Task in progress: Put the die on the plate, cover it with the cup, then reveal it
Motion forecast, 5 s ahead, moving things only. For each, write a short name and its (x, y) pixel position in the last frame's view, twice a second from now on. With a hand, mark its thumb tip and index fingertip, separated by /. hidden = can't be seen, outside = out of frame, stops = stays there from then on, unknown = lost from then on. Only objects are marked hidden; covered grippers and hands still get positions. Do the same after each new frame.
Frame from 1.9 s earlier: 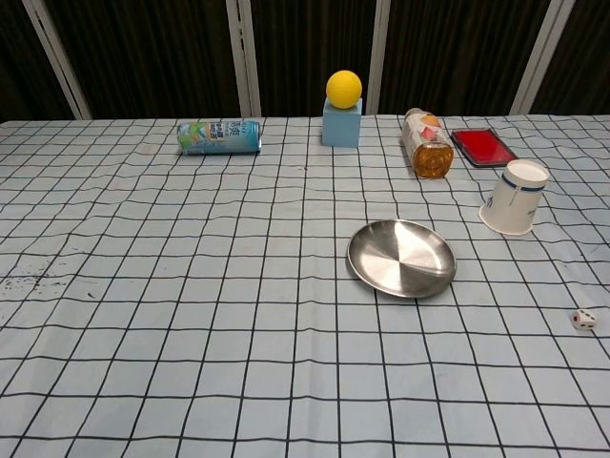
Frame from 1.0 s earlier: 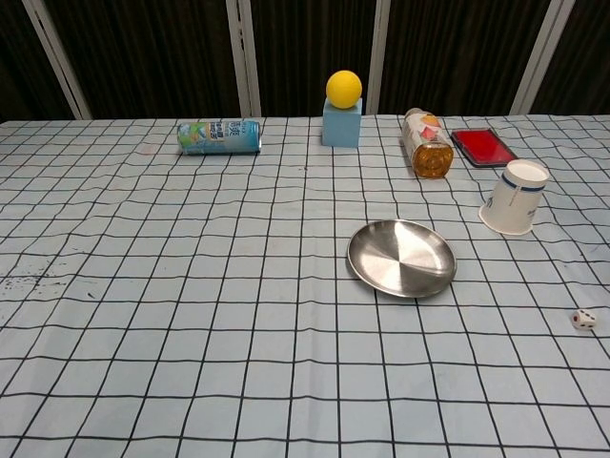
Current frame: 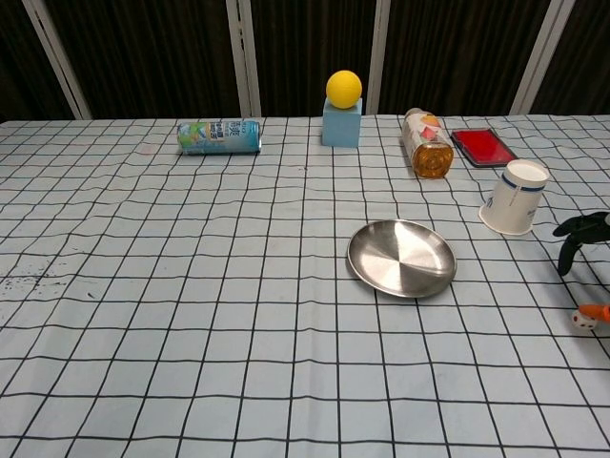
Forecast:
small white die: (584, 320) (584, 320) (584, 320) (585, 317) (575, 284) (450, 258) (393, 260) (395, 252) stops
robot hand with orange thumb: (580, 309)/(562, 273) (600, 323)/(583, 290) (598, 333)/(582, 303) (593, 328)/(589, 304) (579, 295)/(582, 274) (454, 269)/(456, 248) (395, 269)/(397, 250) (399, 258)/(397, 241) (407, 231)/(386, 181) (457, 183)/(435, 137) (492, 172)/(473, 133)

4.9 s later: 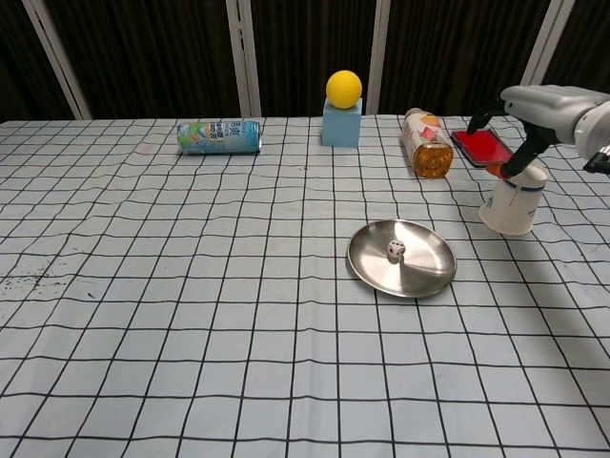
white paper cup: (514, 198) (514, 198) (514, 198) (514, 198) (511, 198) (496, 188) (442, 214) (406, 230) (403, 232) (406, 242) (395, 261)
round steel plate: (401, 259) (401, 259) (401, 259) (401, 259) (401, 259) (401, 259) (401, 259) (401, 259) (401, 259) (400, 263) (398, 274)
robot hand with orange thumb: (488, 168)/(470, 133) (509, 187)/(485, 134) (526, 198)/(501, 144) (532, 197)/(514, 160) (528, 196)/(514, 163) (513, 185)/(499, 152) (462, 208)/(442, 171) (424, 225)/(403, 188) (419, 229)/(398, 193) (421, 240)/(399, 203) (412, 256)/(388, 219)

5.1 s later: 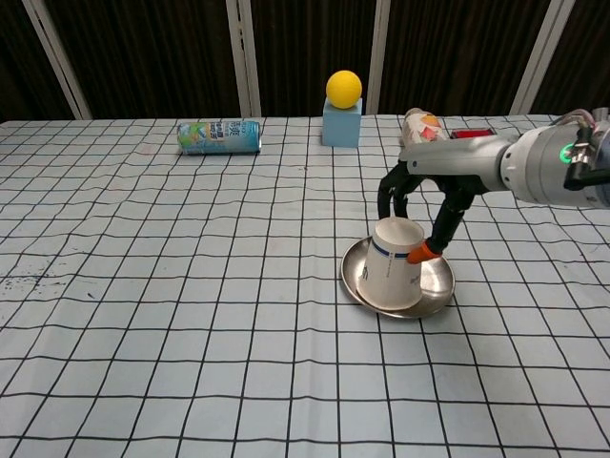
white paper cup: (392, 264) (365, 260) (365, 242) (380, 249) (375, 279) (345, 282) (351, 260) (380, 259) (384, 276) (398, 209) (464, 201)
round steel plate: (397, 276) (383, 279) (378, 266) (384, 267) (380, 290) (363, 302) (366, 292) (374, 284) (377, 295) stops
robot hand with orange thumb: (409, 259)/(384, 221) (378, 255)/(361, 217) (378, 241)/(364, 202) (396, 251)/(375, 209) (392, 282)/(367, 235) (365, 286)/(345, 237) (372, 268)/(353, 219) (401, 266)/(376, 218) (408, 281)/(378, 232) (418, 217)/(399, 168) (485, 208)/(464, 164)

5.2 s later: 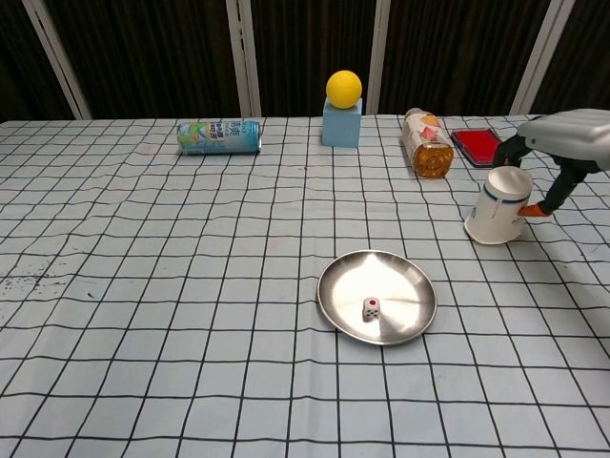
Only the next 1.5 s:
robot hand with orange thumb: (519, 212)/(497, 171) (532, 226)/(487, 159) (604, 206)/(539, 123) outside

